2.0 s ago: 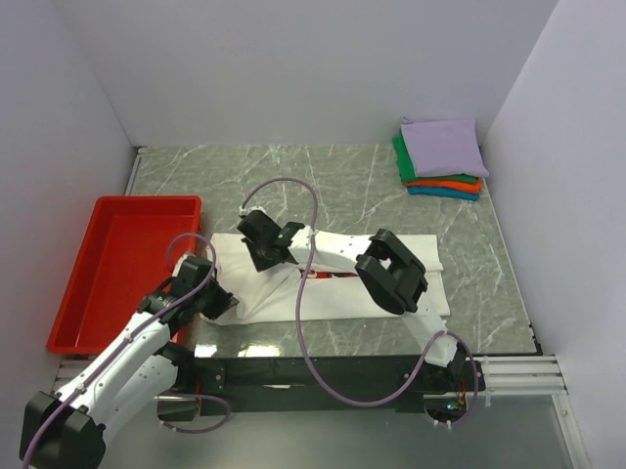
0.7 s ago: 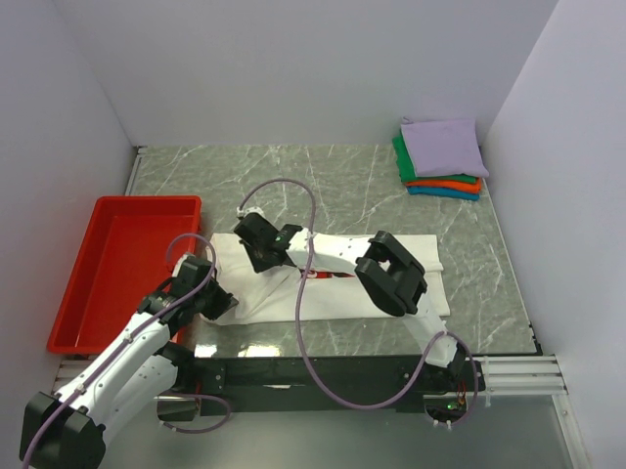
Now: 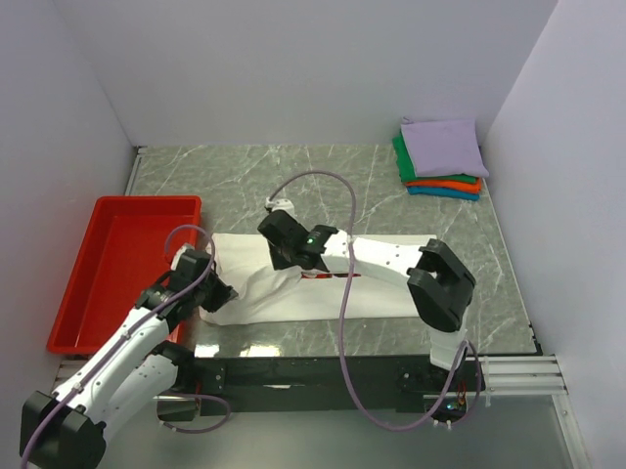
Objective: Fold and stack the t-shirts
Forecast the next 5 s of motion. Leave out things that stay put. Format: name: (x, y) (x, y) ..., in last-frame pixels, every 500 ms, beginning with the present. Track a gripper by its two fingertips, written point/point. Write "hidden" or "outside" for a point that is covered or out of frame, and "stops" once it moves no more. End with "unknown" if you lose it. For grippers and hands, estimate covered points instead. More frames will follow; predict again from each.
white t-shirt: (326, 278) (326, 278) (326, 278) (326, 278) (326, 278) (326, 278) (326, 278) (324, 273) (319, 266) (311, 249) (310, 248)
robot's left gripper: (235, 292)/(235, 292) (235, 290)/(235, 290) (229, 284)/(229, 284) (220, 276)/(232, 267) (254, 272)/(260, 269) (279, 284)/(285, 282) (278, 285)/(283, 282) (274, 274)/(279, 270) (272, 235)/(277, 233) (301, 199)/(306, 197) (304, 193)/(313, 190)
robot's right gripper: (278, 259)/(278, 259) (300, 275)/(300, 275) (299, 268)/(304, 268) (300, 268)/(308, 267) (302, 278)/(307, 277) (307, 284)/(309, 284) (341, 248)/(351, 249) (377, 257)/(387, 260) (352, 279)/(360, 283) (303, 310)/(312, 315) (319, 290)/(329, 294)

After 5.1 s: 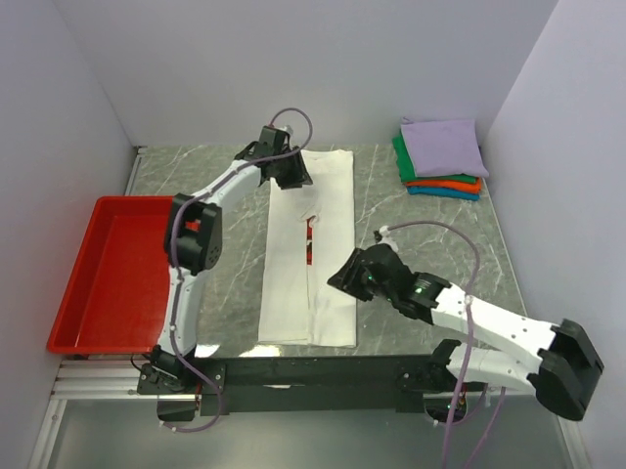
white t-shirt: (310, 248) (310, 248) (310, 248) (310, 248) (310, 248) (310, 248) (310, 248) (310, 250) (311, 250) (310, 237) (309, 227)
robot's left gripper: (303, 186)/(312, 183) (300, 237)/(307, 234) (270, 294)/(274, 292) (268, 329)/(269, 329) (261, 325)/(269, 321) (251, 336)/(260, 332) (252, 339)/(261, 335) (262, 339)/(262, 339) (267, 348)/(267, 348) (269, 294)/(269, 294) (270, 262)/(270, 262)
robot's right gripper: (329, 281)/(339, 285) (344, 303)/(353, 306) (337, 324)/(346, 326) (340, 336)/(348, 338) (350, 334)/(359, 337) (352, 340)/(362, 343) (350, 342)/(356, 345) (354, 346)/(354, 346) (364, 347)/(364, 347) (354, 297)/(354, 297) (350, 261)/(350, 261)

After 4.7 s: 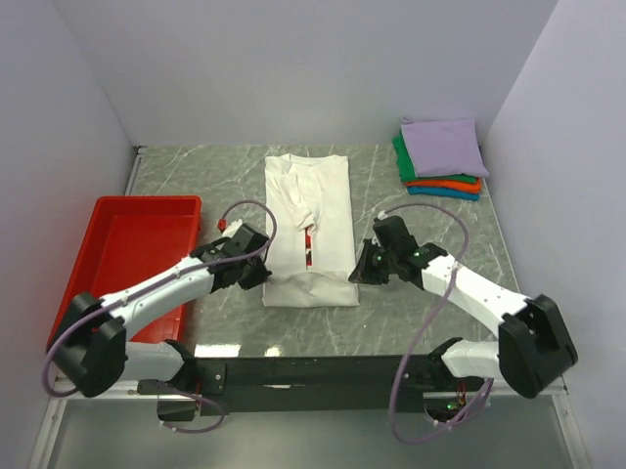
white t-shirt: (309, 232) (309, 224) (309, 219) (309, 216) (309, 216) (309, 216) (308, 216) (309, 228) (310, 247) stops
robot's left gripper: (267, 278)/(267, 278) (273, 249)/(273, 249) (272, 226)/(272, 226) (263, 219)/(273, 211) (279, 221)/(279, 221) (286, 263)/(286, 263) (289, 265)/(289, 265) (285, 275)/(285, 275) (278, 276)/(278, 276) (277, 256)/(277, 256) (270, 255)/(270, 255)
robot's right gripper: (351, 279)/(351, 279) (347, 246)/(347, 246) (351, 224)/(351, 224) (351, 219)/(352, 220) (344, 215)/(352, 219) (308, 218)/(315, 219) (307, 216)/(313, 217) (307, 226)/(315, 227) (308, 254)/(316, 253) (322, 255)/(333, 256) (344, 250)/(353, 253)

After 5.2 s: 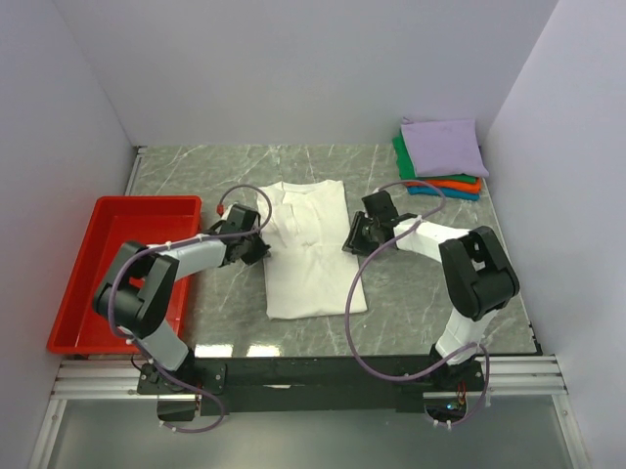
white t-shirt: (310, 250) (310, 250) (310, 250) (310, 250) (310, 250) (310, 250) (310, 253) (309, 264) (309, 257) (307, 245) (306, 235)
robot's left gripper: (268, 253)/(268, 253) (271, 251)/(271, 251) (273, 320)/(273, 320) (268, 321)/(268, 321) (262, 325)/(270, 320) (270, 319)/(275, 316) (271, 318)/(271, 318) (269, 324)/(269, 324) (267, 304)/(267, 304) (257, 242)/(257, 242) (258, 209)/(258, 209)
robot's right gripper: (345, 248)/(353, 252) (353, 255)/(362, 258) (356, 305)/(364, 308) (359, 307)/(366, 309) (359, 310)/(364, 312) (358, 311)/(363, 313) (362, 312)/(362, 312) (368, 319)/(368, 319) (369, 298)/(369, 298) (355, 232)/(355, 232) (344, 196)/(344, 196)

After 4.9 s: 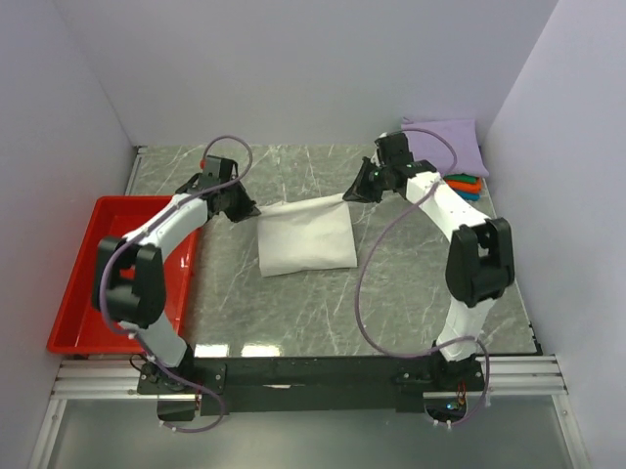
robot's left gripper: (258, 212)/(258, 212) (257, 199)/(261, 195) (253, 199)/(264, 191) (294, 243)/(297, 242) (295, 246)/(295, 245) (285, 208)/(285, 208) (270, 202)/(270, 202) (270, 200)/(270, 200) (303, 206)/(303, 206) (310, 250)/(310, 250) (311, 249)/(311, 249)
robot's right gripper: (345, 198)/(345, 198) (339, 189)/(342, 191) (346, 196)/(354, 200) (323, 242)/(330, 245) (340, 247)/(347, 250) (335, 209)/(342, 212) (322, 197)/(327, 201) (341, 190)/(345, 195) (350, 176)/(359, 183) (341, 215)/(355, 221) (336, 221)/(348, 224)

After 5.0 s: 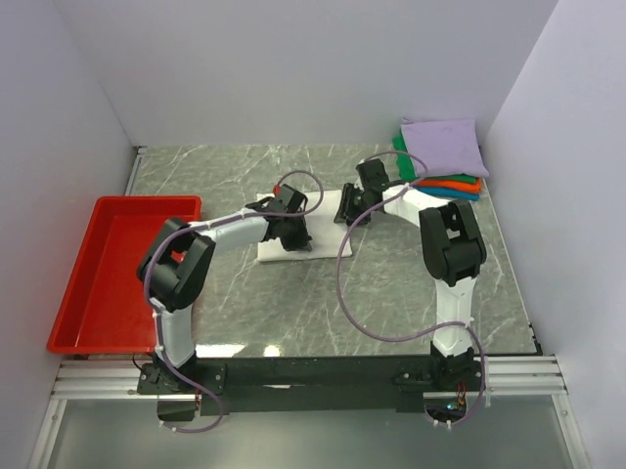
white t-shirt: (303, 226) (309, 221) (344, 199) (377, 175) (398, 156) (411, 142) (418, 133) (429, 127) (436, 135) (450, 145) (459, 147)
robot's left gripper: (310, 248)/(310, 248) (293, 217)/(293, 217) (265, 242)/(265, 242) (257, 254)/(257, 254) (257, 256)/(257, 256) (259, 257)/(259, 257) stops
robot's right gripper: (335, 221)/(345, 224) (342, 209)/(342, 209) (377, 183)/(377, 183) (404, 145)/(404, 145) (417, 124)/(417, 124) (426, 110)/(426, 110) (433, 98)/(433, 98) (445, 87)/(445, 87) (457, 96)/(457, 96) (450, 113)/(472, 108) (440, 131)/(465, 129)

